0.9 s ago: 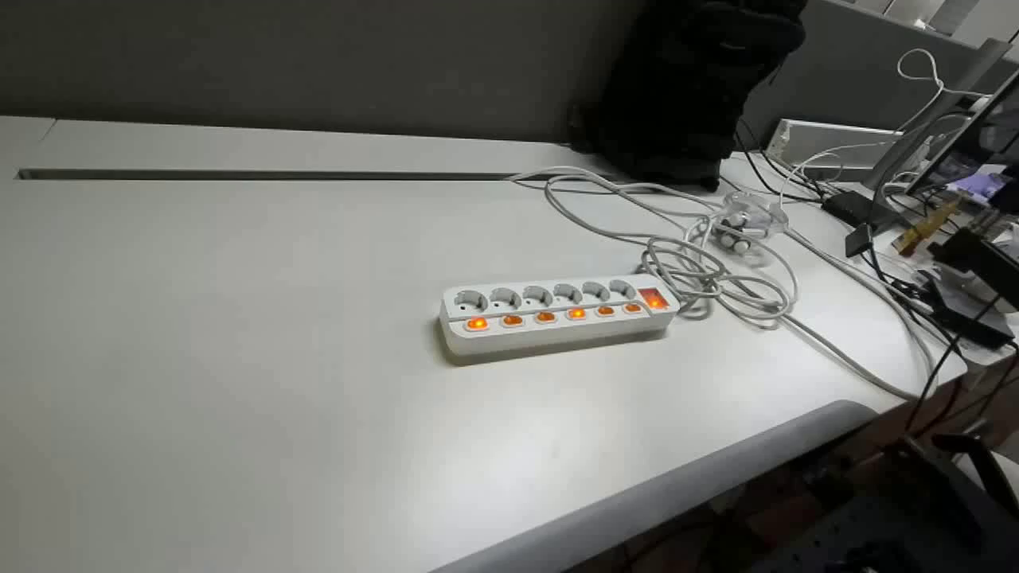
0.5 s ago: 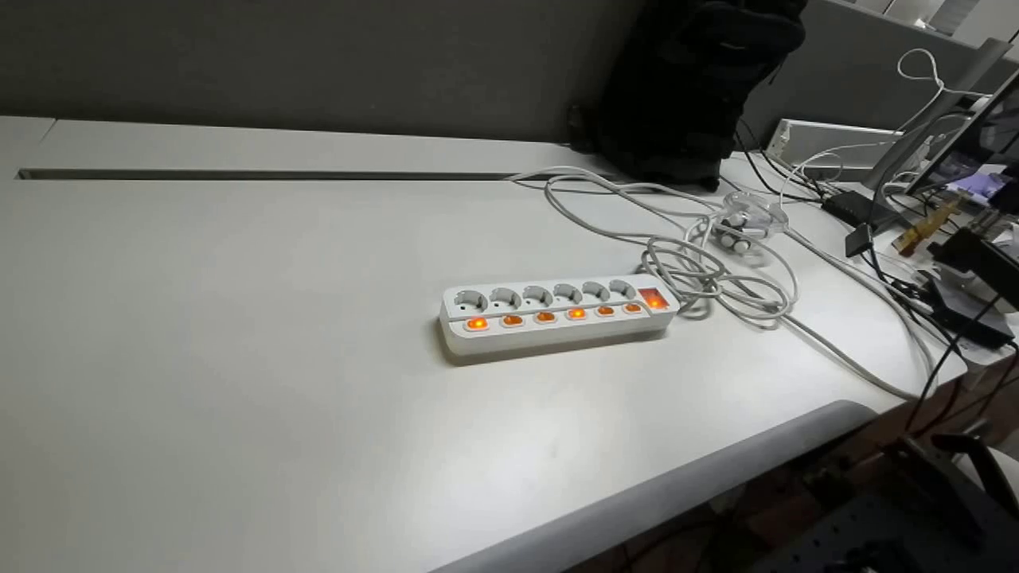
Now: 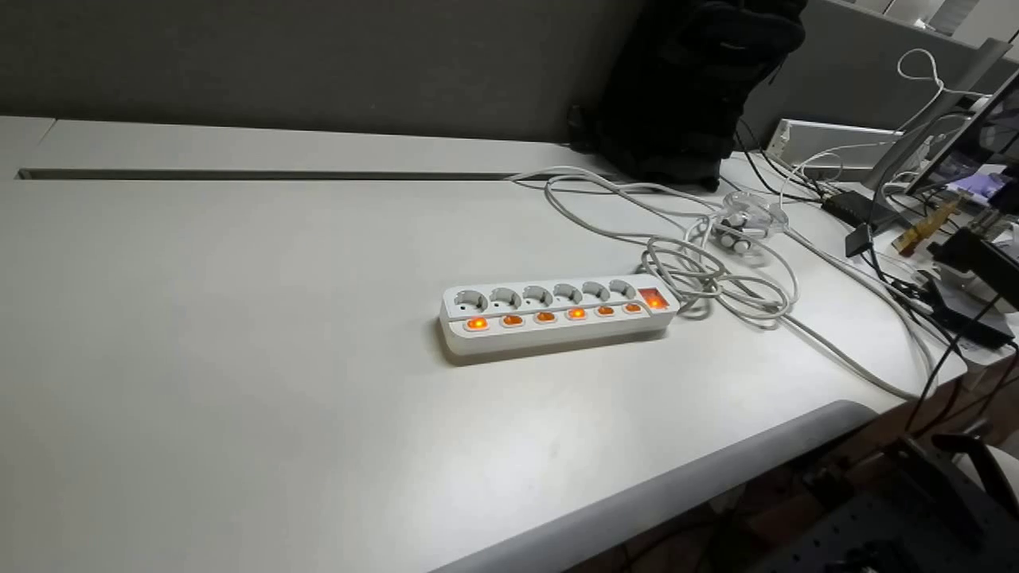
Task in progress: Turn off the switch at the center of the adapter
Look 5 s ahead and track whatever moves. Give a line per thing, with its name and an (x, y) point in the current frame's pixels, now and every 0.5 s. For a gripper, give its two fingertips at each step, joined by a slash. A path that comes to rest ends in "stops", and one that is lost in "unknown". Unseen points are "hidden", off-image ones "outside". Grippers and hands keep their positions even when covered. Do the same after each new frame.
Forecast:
black robot gripper: outside (917, 33)/(955, 49) (766, 131)/(803, 125) (697, 196)/(715, 193) (662, 249)/(670, 251) (644, 275)/(652, 276) (627, 273)/(635, 273) (599, 271)/(607, 271) (581, 283)/(589, 282) (583, 303)/(591, 303) (584, 318)/(592, 317)

